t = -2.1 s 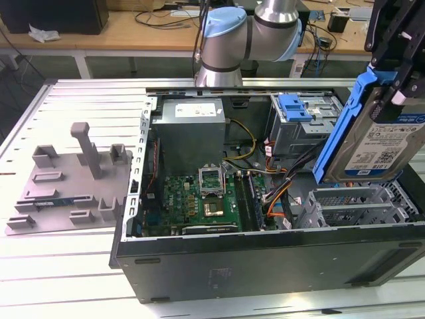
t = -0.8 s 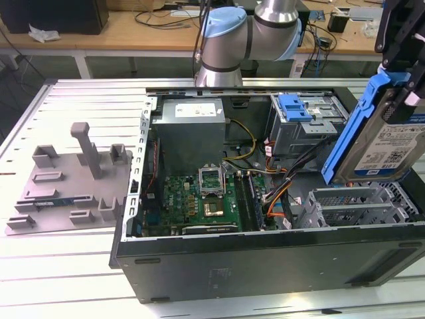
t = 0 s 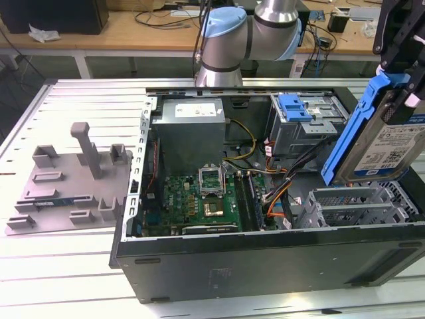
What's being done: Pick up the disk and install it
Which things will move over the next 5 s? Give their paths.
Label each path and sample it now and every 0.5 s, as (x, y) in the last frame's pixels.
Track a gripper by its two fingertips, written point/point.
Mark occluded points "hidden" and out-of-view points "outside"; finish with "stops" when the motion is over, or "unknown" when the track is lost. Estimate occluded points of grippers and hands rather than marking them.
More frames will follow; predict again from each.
hard disk in blue caddy: (391, 128) (391, 128) (391, 128) (390, 129) (389, 130) (389, 131) (388, 133) (387, 134) (387, 135) stops
gripper: (376, 103)/(391, 118) (376, 103)/(390, 118) (376, 103)/(390, 118) (375, 103)/(388, 118) (374, 104)/(387, 119) (373, 106)/(386, 121) (372, 108)/(385, 123) (372, 109)/(385, 125) (373, 111)/(385, 126) stops

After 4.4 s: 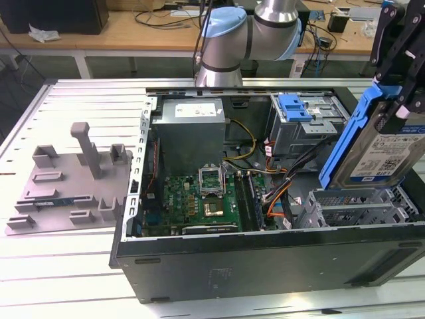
hard disk in blue caddy: (386, 136) (386, 138) (386, 139) (385, 140) (385, 141) (384, 142) (384, 143) (383, 144) stops
gripper: (372, 112)/(384, 128) (371, 114)/(383, 129) (370, 115)/(382, 130) (370, 116)/(382, 131) (369, 117)/(381, 132) (369, 118)/(381, 133) (369, 119)/(380, 134) (368, 120)/(379, 135) (367, 121)/(379, 137) stops

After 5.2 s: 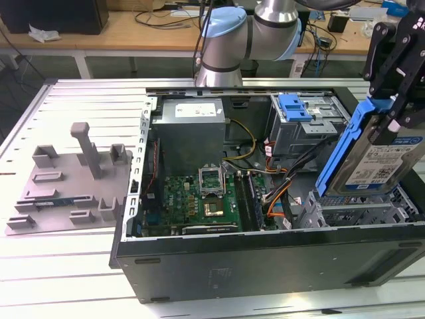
hard disk in blue caddy: (382, 147) (381, 148) (381, 149) (381, 151) (380, 152) (379, 153) (378, 155) (377, 157) (375, 158) stops
gripper: (366, 124)/(377, 139) (365, 125)/(376, 140) (365, 126)/(376, 141) (365, 127)/(376, 142) (365, 128)/(376, 144) (364, 130)/(375, 146) (363, 132)/(374, 147) (362, 133)/(373, 149) (361, 135)/(372, 151) (360, 137)/(371, 152) (359, 138)/(370, 154)

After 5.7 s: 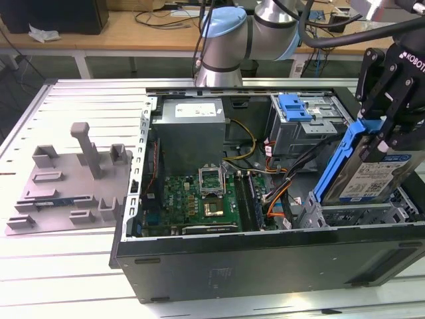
hard disk in blue caddy: (372, 164) (371, 166) (369, 169) (368, 171) (367, 173) (365, 175) (364, 178) (358, 188) (344, 211) (341, 216) (341, 216)
gripper: (358, 141)/(368, 157) (356, 144)/(366, 159) (354, 147)/(364, 162) (353, 149)/(362, 165) (351, 152)/(361, 167) (349, 155)/(358, 171) (348, 157)/(357, 173) (347, 156)/(358, 175) stops

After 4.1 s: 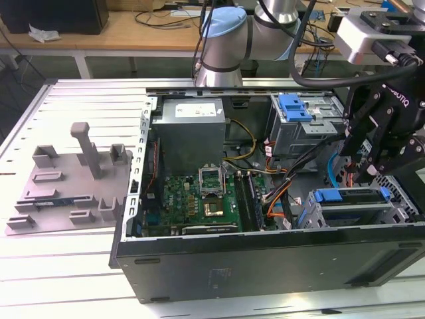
gripper: (346, 154)/(359, 177) (346, 154)/(359, 177) (346, 154)/(359, 177) (345, 154)/(359, 177) (342, 149)/(356, 170) (336, 139)/(350, 157) (333, 133)/(347, 148) (340, 137)/(356, 151) (345, 137)/(362, 149) (350, 136)/(368, 148) (351, 136)/(370, 148)

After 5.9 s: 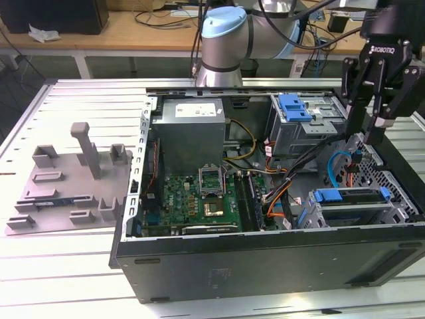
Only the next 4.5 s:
gripper: (352, 132)/(370, 142) (362, 133)/(381, 143) (373, 135)/(393, 145) (371, 137)/(389, 147) (365, 139)/(381, 149) (366, 140)/(381, 149) (368, 139)/(382, 148) (367, 139)/(380, 148) (365, 140)/(377, 149) (361, 139)/(371, 147)

